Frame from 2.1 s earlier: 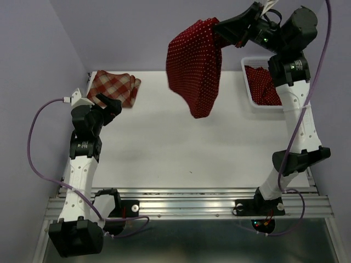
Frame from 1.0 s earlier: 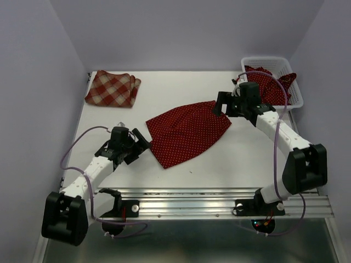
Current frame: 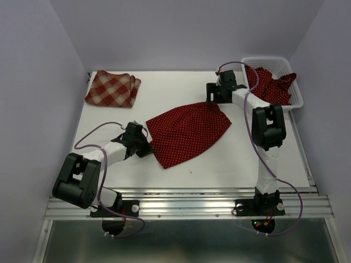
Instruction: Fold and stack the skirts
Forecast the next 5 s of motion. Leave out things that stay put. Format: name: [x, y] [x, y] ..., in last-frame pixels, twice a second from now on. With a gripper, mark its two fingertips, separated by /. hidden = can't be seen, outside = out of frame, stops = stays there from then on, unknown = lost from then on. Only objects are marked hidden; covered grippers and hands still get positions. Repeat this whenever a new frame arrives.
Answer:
red polka-dot skirt: [186, 132] [190, 130] [195, 135] [200, 144] [200, 144] [200, 144] [197, 142] [193, 131] [201, 91] [188, 130] [188, 152]
robot's left gripper: [154, 151]/[154, 151] [154, 137]/[154, 137] [201, 192]/[201, 192] [195, 186]/[210, 197] [150, 132]/[167, 126] [147, 128]/[162, 122] [159, 122]/[159, 122] [154, 92]/[154, 92] [117, 75]/[117, 75] [126, 64]/[126, 64] [138, 93]/[153, 87]
robot's right gripper: [207, 102]/[220, 102] [212, 104]/[212, 104] [217, 98]/[217, 98] [216, 96]/[223, 96] [212, 96]/[224, 95] [213, 102]/[224, 101] [217, 104]/[218, 103] [227, 89]/[227, 89] [267, 67]/[267, 67] [251, 71]/[251, 71] [218, 100]/[234, 102]

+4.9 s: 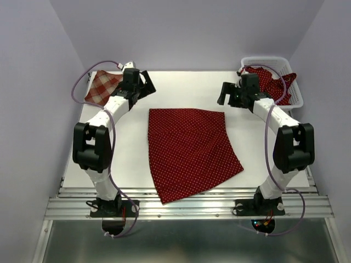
red polka-dot skirt: [188, 152] [188, 152] [187, 150] [185, 140] [184, 133] stops
robot's left gripper: [138, 94]/[154, 87] [146, 105]/[162, 99] [153, 127]/[168, 122] [153, 110]/[167, 105] [152, 98]/[166, 94] [158, 128]/[174, 123] [161, 177]/[175, 169] [156, 181]/[169, 171] [164, 178]/[166, 176] stops
robot's right gripper: [218, 102]/[233, 104] [216, 113]/[232, 114] [207, 132]/[222, 133] [202, 116]/[216, 119] [200, 107]/[215, 111] [217, 118]/[232, 124] [221, 127]/[237, 133] [222, 129]/[238, 135] [222, 131]/[239, 136] [225, 138]/[241, 144] [227, 143]/[238, 148]

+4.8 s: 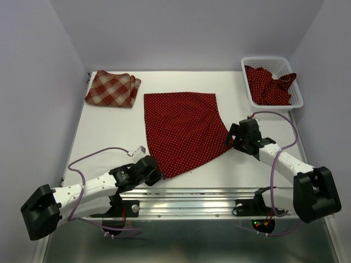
red polka-dot skirt: [183, 131] [183, 131] [188, 137] [192, 137] [190, 128] [188, 123] [186, 122] [185, 120] [184, 118] stops
robot's left gripper: [164, 175]/[164, 175] [164, 177]/[164, 177] [166, 178]/[166, 178] [173, 169]/[173, 169] [160, 136]/[160, 136] [150, 113]/[150, 113] [147, 107]/[147, 107] [148, 103]/[148, 103] [150, 102]/[150, 102] [143, 99]/[157, 92] [139, 107]/[154, 101]
robot's right gripper: [226, 141]/[241, 147] [229, 144]/[233, 146] [234, 147]/[234, 147] [240, 145]/[240, 145] [238, 124]/[238, 124] [231, 107]/[231, 107] [225, 103]/[225, 103] [221, 104]/[221, 104] [218, 105]/[220, 106] [212, 97]/[227, 102] [217, 111]/[233, 114]

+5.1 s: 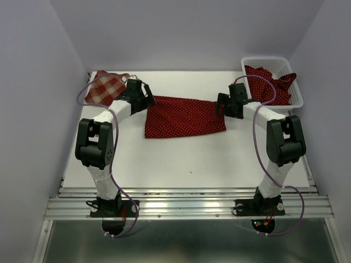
red polka-dot skirt: [183, 117] [183, 117] [184, 117] [188, 127] [194, 142] [193, 144] [189, 144] [185, 145] [184, 147] stops
robot's left gripper: [139, 110]/[154, 104] [141, 119]/[156, 113] [146, 120]/[158, 115] [159, 127]/[159, 127] [160, 150]/[167, 147] [162, 145]/[166, 144] [166, 144]/[168, 143] [167, 145]/[168, 145] [167, 146]/[168, 146] stops
robot's right gripper: [217, 112]/[233, 115] [215, 117]/[228, 120] [219, 119]/[221, 119] [222, 128]/[223, 128] [230, 143]/[231, 143] [227, 137]/[228, 137] [211, 129]/[212, 129] [190, 132]/[191, 132] [179, 140]/[181, 140] [175, 144]/[176, 144] [169, 146]/[172, 145]

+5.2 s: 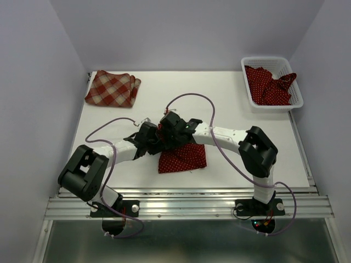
robot's left gripper: [163, 149]/[166, 147] [150, 149]/[164, 141] [140, 153]/[154, 143] [145, 161]/[158, 152] [159, 162]/[163, 159] [162, 162]/[165, 161] [161, 162]/[164, 160] [147, 162]/[160, 153] [167, 143]/[182, 136] [176, 165]/[191, 161] [168, 158]/[182, 151]
robot's right gripper: [165, 147]/[175, 144] [166, 135]/[184, 130] [173, 151]/[188, 142] [173, 156]/[180, 146] [175, 148]/[175, 148] [168, 150]/[169, 149] [162, 157]/[168, 153] [157, 149]/[173, 140] [176, 126]/[191, 123] [170, 136]/[183, 134] [178, 132]/[192, 132]

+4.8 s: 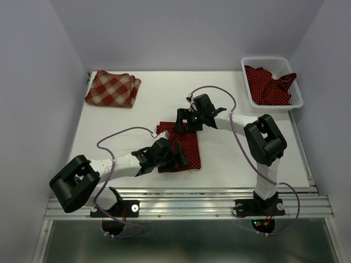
red polka-dot skirt: [178, 148] [183, 144] [184, 146] [184, 146] [185, 146] [187, 146] [167, 125] [142, 99] [131, 86] [124, 82] [116, 83]
robot's left gripper: [173, 166]/[188, 161] [160, 142]/[175, 135] [156, 131]/[172, 126] [155, 145]/[171, 142] [161, 142]/[176, 140] [173, 143]/[173, 143] [163, 120]/[163, 120] [138, 84]/[139, 84] [123, 72]/[124, 72] [121, 62]/[122, 62] [111, 64]/[112, 65]
robot's right gripper: [174, 131]/[187, 131] [188, 142]/[201, 146] [191, 132]/[205, 136] [189, 134]/[204, 135] [189, 134]/[205, 134] [192, 132]/[208, 132] [200, 127]/[218, 127] [208, 126]/[227, 126] [209, 127]/[228, 127] [208, 127]/[227, 127] [204, 124]/[223, 124]

